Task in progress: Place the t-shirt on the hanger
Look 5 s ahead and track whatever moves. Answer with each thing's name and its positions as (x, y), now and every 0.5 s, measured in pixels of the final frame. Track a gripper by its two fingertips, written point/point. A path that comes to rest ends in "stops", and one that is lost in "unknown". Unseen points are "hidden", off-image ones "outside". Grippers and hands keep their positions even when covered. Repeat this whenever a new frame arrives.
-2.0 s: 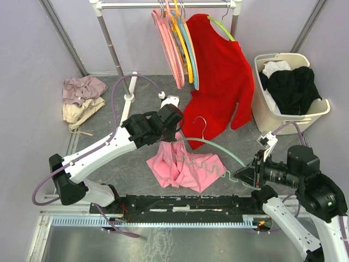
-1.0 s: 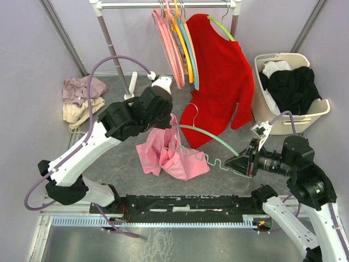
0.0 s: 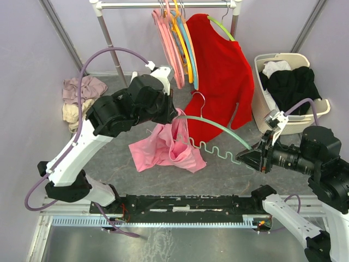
pink t-shirt: (168, 146) (164, 148) (159, 147) (155, 143) (154, 141) (153, 139) (153, 147) (153, 152) (154, 152) (160, 150) (174, 146)
mint green hanger: (213, 136) (206, 137) (199, 136) (196, 136) (193, 132) (190, 129) (187, 130) (183, 140) (177, 147) (185, 145) (204, 147)
robot's left gripper: (176, 114)/(176, 114) (181, 128)/(181, 128) (182, 125)/(182, 125) (174, 110)/(175, 111) (171, 101)/(172, 101) (134, 120)/(145, 120) (130, 123)/(148, 124) (128, 131)/(129, 131) (126, 140)/(133, 139) (132, 138)/(138, 136) (139, 137)/(146, 137)
robot's right gripper: (236, 154)/(237, 153) (221, 157)/(222, 156) (214, 153)/(214, 153) (213, 154)/(214, 154) (212, 150)/(212, 150) (211, 150)/(211, 149) (209, 148)/(209, 148) (203, 157)/(203, 156) (199, 159)/(200, 159) (208, 156)/(208, 155) (230, 155)/(231, 155)

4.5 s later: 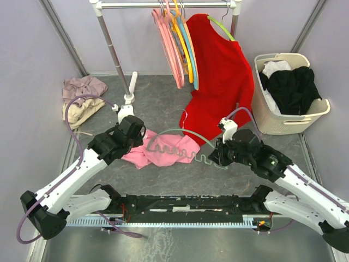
pink t-shirt: (160, 150) (175, 145) (184, 143) (184, 143) (184, 143) (184, 143) (184, 143) (184, 143) (184, 143) (184, 143) (181, 143)
mint green hanger: (186, 145) (205, 148) (218, 147) (219, 143) (216, 140) (208, 139) (202, 143) (202, 147) (204, 148) (203, 139) (188, 138)
robot's left gripper: (132, 138)/(139, 136) (140, 138)/(147, 137) (149, 134)/(160, 133) (154, 134)/(165, 133) (158, 137)/(158, 137) (155, 133)/(155, 133) (155, 139)/(162, 138) (157, 139)/(164, 138) (158, 142)/(159, 142) (155, 137)/(155, 137) (154, 134)/(154, 134)
robot's right gripper: (210, 156)/(210, 155) (232, 156)/(233, 156) (238, 164)/(239, 163) (240, 159)/(241, 159) (239, 157)/(240, 157) (225, 153)/(226, 153) (224, 154)/(225, 154) (223, 161)/(224, 161) (224, 161)/(225, 161) (230, 153)/(231, 152) (214, 150)/(215, 149)

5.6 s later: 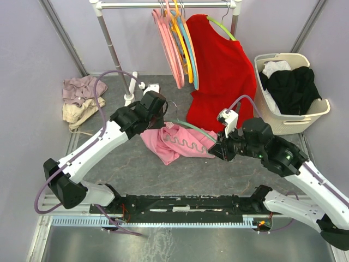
pink t-shirt: (178, 142) (175, 144) (175, 147) (176, 149) (174, 149) (169, 147) (164, 146) (156, 147) (151, 149) (149, 152) (149, 158)
mint green hanger: (182, 136) (185, 136) (191, 141) (187, 143) (181, 140) (183, 135) (184, 134) (179, 137) (177, 140) (176, 143) (176, 147)
robot's left gripper: (161, 122)/(161, 122) (162, 108)/(162, 108) (166, 132)/(166, 132) (168, 138)/(168, 138) (172, 133)/(172, 133) (182, 122)/(182, 122) (189, 123)/(189, 123) (190, 126)/(190, 126) (185, 123)/(192, 126) (178, 129)/(186, 132) (178, 133)/(193, 139)
robot's right gripper: (209, 150)/(209, 149) (212, 145)/(212, 144) (220, 157)/(221, 156) (216, 158)/(216, 157) (206, 154)/(206, 153) (209, 152)/(209, 152) (202, 153)/(202, 152) (195, 155)/(196, 154) (194, 157)/(194, 157) (193, 160)/(193, 160) (194, 164)/(194, 163)

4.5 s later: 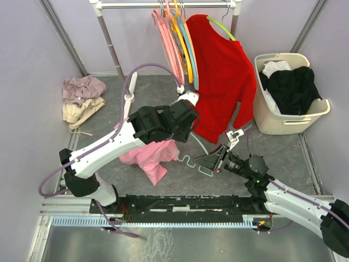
pink t-shirt: (149, 153) (149, 158) (149, 158) (148, 155) (148, 154) (148, 153) (147, 145) (154, 144) (151, 144) (144, 143) (140, 143)
mint green hanger: (176, 144) (176, 147) (176, 147) (176, 148) (176, 148) (177, 147) (183, 142) (189, 148) (184, 149) (181, 146) (180, 146)
robot's left gripper: (178, 130)/(186, 134) (179, 132)/(194, 139) (169, 127)/(186, 133) (132, 126)/(149, 128) (135, 134)/(144, 135) (145, 131)/(145, 131) (158, 104)/(158, 104) (166, 105)/(166, 105) (172, 112)/(172, 112) (175, 113)/(175, 113) (173, 115)/(177, 116)
robot's right gripper: (193, 160)/(193, 160) (194, 163)/(194, 163) (194, 164)/(194, 163) (194, 164)/(194, 164) (194, 165)/(194, 164) (194, 165)/(194, 164) (203, 162)/(203, 161) (213, 169)/(214, 168) (202, 169)/(202, 168) (198, 167)/(198, 166) (197, 166)/(197, 166)

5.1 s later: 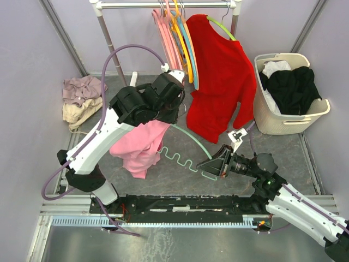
pink t-shirt: (140, 144) (137, 146) (134, 146) (134, 146) (132, 147) (132, 146) (131, 147) (132, 152) (132, 151) (129, 151) (127, 150)
mint green hanger: (179, 146) (179, 146) (178, 146) (177, 146) (177, 146) (176, 145) (174, 145) (173, 147) (171, 145) (167, 143) (165, 142)
robot's left gripper: (172, 116)/(177, 117) (166, 117)/(173, 120) (162, 117)/(173, 120) (163, 118)/(173, 120) (163, 118)/(173, 121) (164, 116)/(174, 119) (164, 116)/(174, 119) (173, 132)/(182, 137) (167, 125)/(176, 130) (157, 122)/(167, 125) (149, 120)/(160, 123)
robot's right gripper: (197, 166)/(196, 166) (195, 166)/(195, 166) (195, 166)/(195, 166) (194, 166)/(194, 166) (194, 167)/(194, 166) (192, 167)/(192, 166) (191, 168)/(191, 168) (191, 168)/(191, 168) (189, 166)/(189, 165) (185, 162)/(185, 162) (183, 162)/(183, 162)

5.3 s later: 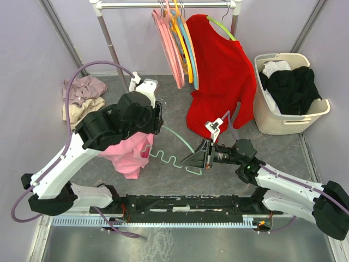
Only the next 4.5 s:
pink t-shirt: (127, 150) (128, 151) (128, 151) (129, 151) (131, 153) (133, 154) (137, 150) (140, 148) stops
mint green hanger: (163, 142) (162, 142) (161, 140) (160, 140) (163, 142) (164, 142) (167, 138) (170, 134) stops
robot's left gripper: (151, 119)/(162, 122) (152, 116)/(163, 119) (155, 116)/(160, 117) (156, 116)/(156, 116) (156, 119)/(156, 119) (155, 119)/(155, 119) (154, 113)/(154, 113) (154, 110)/(154, 110) (155, 109)/(155, 109) (154, 112)/(154, 112)
robot's right gripper: (181, 162)/(181, 162) (180, 163)/(180, 162) (178, 161)/(178, 161) (177, 161)/(177, 161) (180, 164)/(180, 162) (201, 157)/(204, 151) (192, 157)/(201, 157) (171, 150)/(178, 153) (163, 150)/(169, 152) (164, 155)/(164, 155)

